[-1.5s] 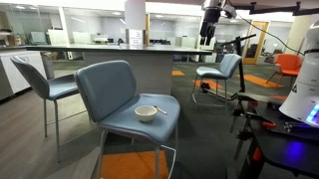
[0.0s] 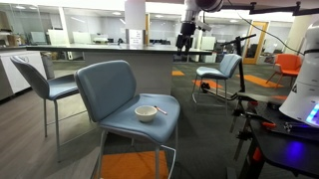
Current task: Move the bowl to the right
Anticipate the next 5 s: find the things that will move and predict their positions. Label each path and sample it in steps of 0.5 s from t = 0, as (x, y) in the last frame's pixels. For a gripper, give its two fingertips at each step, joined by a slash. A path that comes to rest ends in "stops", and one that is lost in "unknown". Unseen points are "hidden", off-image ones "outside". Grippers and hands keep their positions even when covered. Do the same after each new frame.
white bowl: (146, 113) (146, 113) (146, 113) (146, 113) (146, 113) (146, 113) (146, 113) (142, 112) (138, 103) (138, 97) (137, 99)
gripper: (185, 55)/(179, 55) (168, 72)/(158, 73) (159, 90)/(147, 90) (161, 100)/(147, 99) (163, 105)/(149, 104) (163, 112)/(150, 111) (158, 114)/(151, 114) (154, 113)/(152, 113) (147, 104)/(146, 104) (149, 98)/(147, 97) (148, 101)/(146, 101)

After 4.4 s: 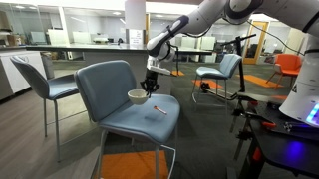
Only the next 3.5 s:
white bowl: (138, 96) (137, 99) (136, 101) (136, 106) stops
gripper: (148, 98)/(147, 98) (148, 99)/(146, 99) (146, 102)/(144, 102) (147, 103)/(143, 103) (149, 100)/(138, 100) (146, 96)/(135, 97) (141, 85)/(130, 87) (143, 81)/(133, 84)

